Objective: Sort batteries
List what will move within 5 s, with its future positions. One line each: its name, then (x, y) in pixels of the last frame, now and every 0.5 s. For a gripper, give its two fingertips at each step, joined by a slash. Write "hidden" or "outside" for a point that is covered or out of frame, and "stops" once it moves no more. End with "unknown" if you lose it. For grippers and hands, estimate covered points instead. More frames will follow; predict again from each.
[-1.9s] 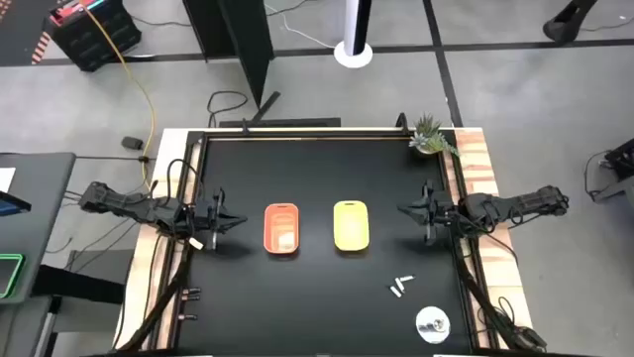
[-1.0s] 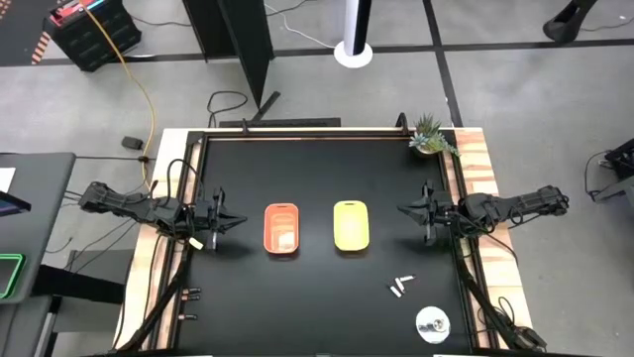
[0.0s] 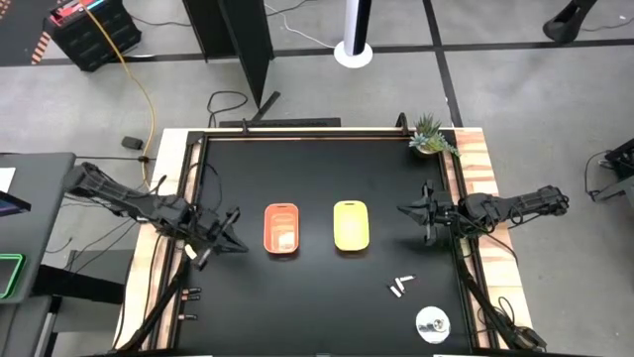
left gripper: (249, 249)/(248, 251) (262, 262)/(260, 266) (238, 285)/(230, 289) (214, 309)/(200, 313) (199, 322)/(183, 327) (197, 317)/(185, 326) (195, 313)/(187, 325) (193, 312)/(188, 323) (192, 313)/(188, 322) (190, 314)/(187, 321) (206, 302)/(203, 307)
right gripper: (397, 206)/(397, 208) (397, 206)/(397, 208) (403, 201)/(402, 203) (408, 196)/(407, 198) stops

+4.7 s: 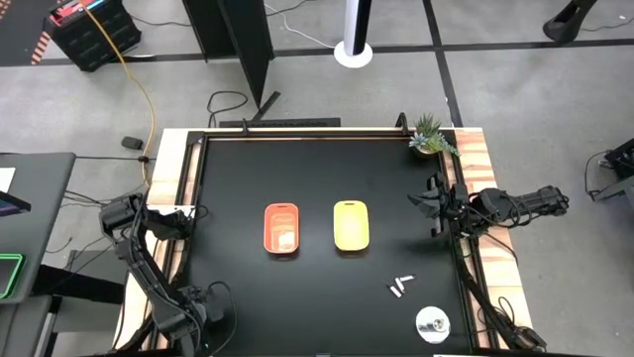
left gripper: (189, 314)/(187, 320) (216, 293)/(214, 299) (244, 272)/(241, 277) (270, 247)/(268, 252) (282, 227)/(280, 234) (269, 231)/(265, 242) (246, 249)/(240, 259) (224, 269)/(216, 278) (202, 290)/(191, 298) (195, 294)/(186, 301) (194, 294)/(187, 302)

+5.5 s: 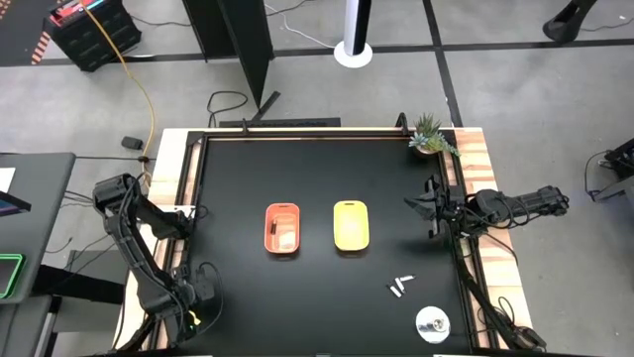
left gripper: (194, 294)/(187, 302) (194, 294)/(187, 302) (194, 294)/(187, 302) (194, 294)/(187, 302) (194, 294)/(188, 302) (194, 295)/(190, 302) (194, 295)/(191, 301) (204, 292)/(201, 298) (221, 287)/(217, 292) (238, 282)/(234, 287) (255, 258)/(252, 263)

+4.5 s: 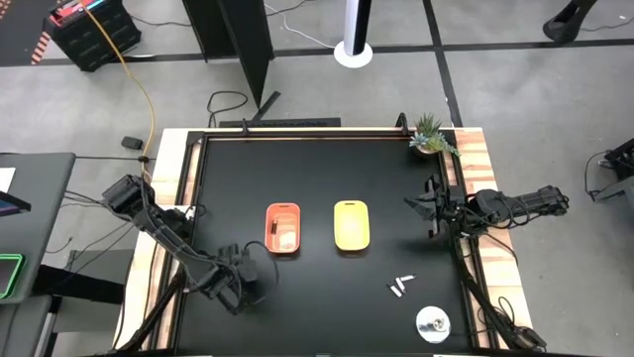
left gripper: (238, 282)/(234, 287) (255, 258)/(252, 263) (272, 234)/(271, 240) (286, 216)/(285, 222) (284, 218)/(283, 227) (268, 233)/(265, 244) (230, 266)/(221, 277) (208, 284)/(198, 295) (200, 285)/(193, 296) (198, 286)/(193, 293) (204, 287)/(200, 293)

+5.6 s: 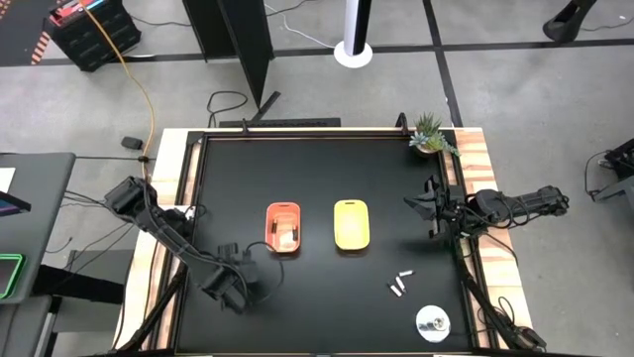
left gripper: (238, 282)/(234, 287) (269, 249)/(266, 255) (284, 224)/(282, 231) stops
right gripper: (403, 198)/(403, 200) (403, 198)/(403, 200) (401, 199)/(401, 201) (400, 205)/(400, 207) (397, 231)/(399, 237) (394, 258)/(398, 268) (398, 266)/(402, 278) (401, 266)/(404, 278) (402, 267)/(404, 276) (400, 266)/(402, 272) (388, 254)/(390, 262)

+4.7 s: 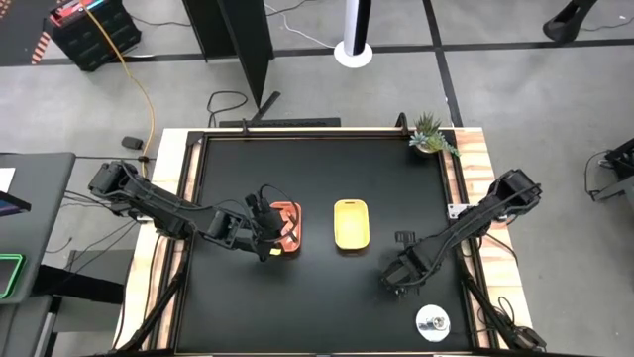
right gripper: (398, 265)/(400, 271) (381, 247)/(382, 256) (364, 230)/(365, 241) (374, 245)/(378, 255) (386, 267)/(394, 278) (390, 280)/(402, 289) (390, 284)/(403, 286) (392, 288)/(402, 283) (393, 290)/(401, 283) (393, 289)/(401, 282) (389, 281)/(396, 274)

